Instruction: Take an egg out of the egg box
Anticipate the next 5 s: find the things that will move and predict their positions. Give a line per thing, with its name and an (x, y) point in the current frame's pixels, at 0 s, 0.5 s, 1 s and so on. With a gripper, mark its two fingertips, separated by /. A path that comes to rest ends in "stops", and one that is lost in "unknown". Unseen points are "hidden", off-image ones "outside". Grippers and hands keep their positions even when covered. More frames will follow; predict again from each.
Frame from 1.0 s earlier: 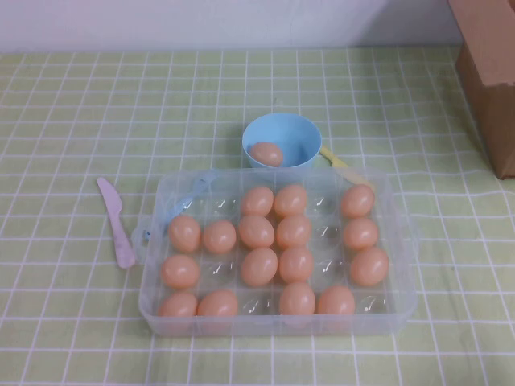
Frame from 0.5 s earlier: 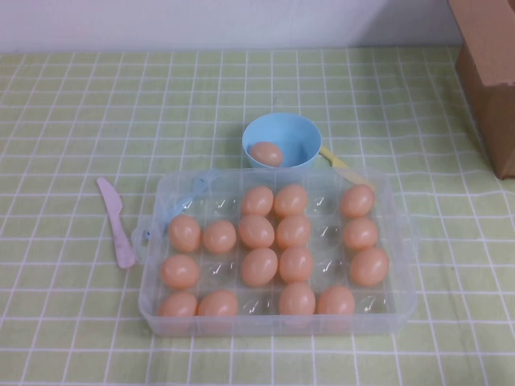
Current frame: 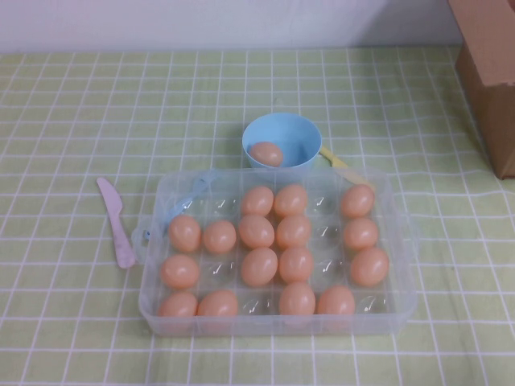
robot's right gripper: outside outside outside outside (445, 242)/(445, 242) (357, 231)/(357, 231) (301, 262)/(301, 262) (277, 262)/(305, 240) (286, 275)/(309, 257) (281, 220)/(303, 201) (282, 122)/(304, 105)

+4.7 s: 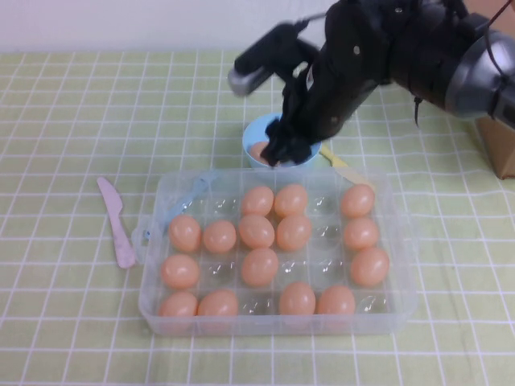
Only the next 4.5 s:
robot's right gripper: (282, 156)/(303, 136) (284, 135)/(305, 121) (275, 125)/(295, 114) (295, 105)/(295, 105) (402, 134)/(402, 134) (473, 202)/(473, 202) outside outside outside outside

